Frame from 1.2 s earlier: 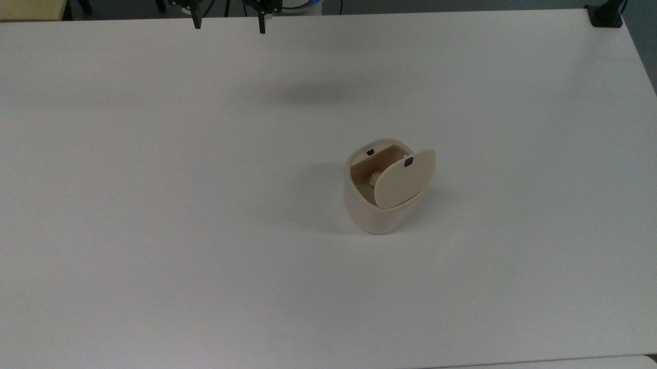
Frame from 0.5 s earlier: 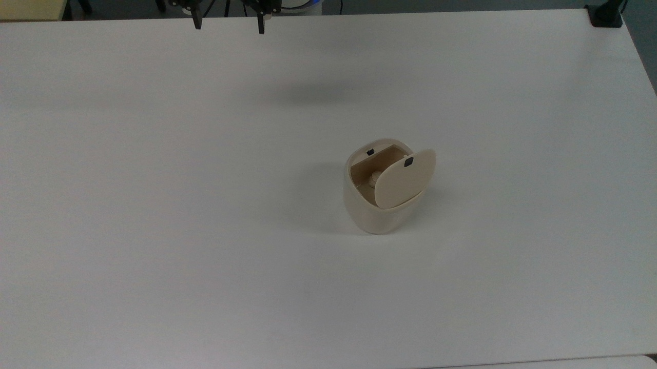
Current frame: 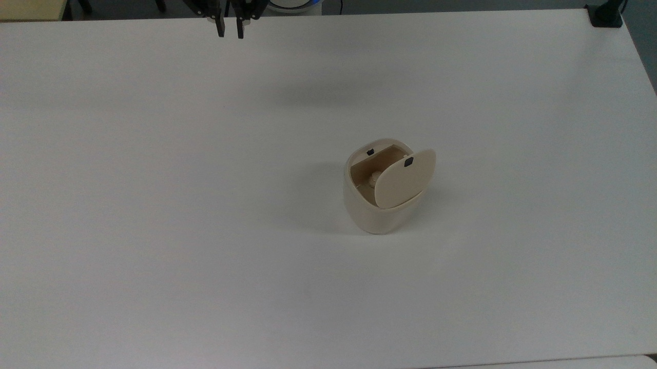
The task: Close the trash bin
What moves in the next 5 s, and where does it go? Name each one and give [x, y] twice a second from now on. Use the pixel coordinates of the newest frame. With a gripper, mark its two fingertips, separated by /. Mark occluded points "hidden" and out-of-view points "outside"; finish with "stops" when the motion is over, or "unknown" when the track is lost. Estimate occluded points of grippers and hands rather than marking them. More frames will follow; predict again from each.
beige trash bin lid: [406, 178] [406, 178] [406, 178] [406, 178] [406, 178] [403, 176] [393, 172] [388, 174] stops
gripper: [225, 35]/[241, 36] [251, 71]/[255, 71] [353, 122]/[357, 121] [415, 152]/[420, 150] [427, 169]/[431, 167] [415, 168]/[419, 166] [393, 158]/[396, 156] [383, 158]/[387, 156] [381, 164]/[384, 162] [329, 139]/[333, 138] [242, 65]/[248, 65]

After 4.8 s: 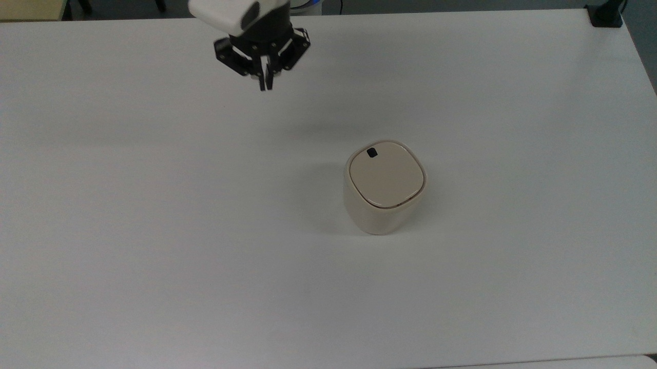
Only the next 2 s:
gripper: [264, 89]/[270, 88] [222, 42]/[231, 43] [239, 46]/[254, 47] [220, 42]/[262, 45] [211, 38]/[269, 41]

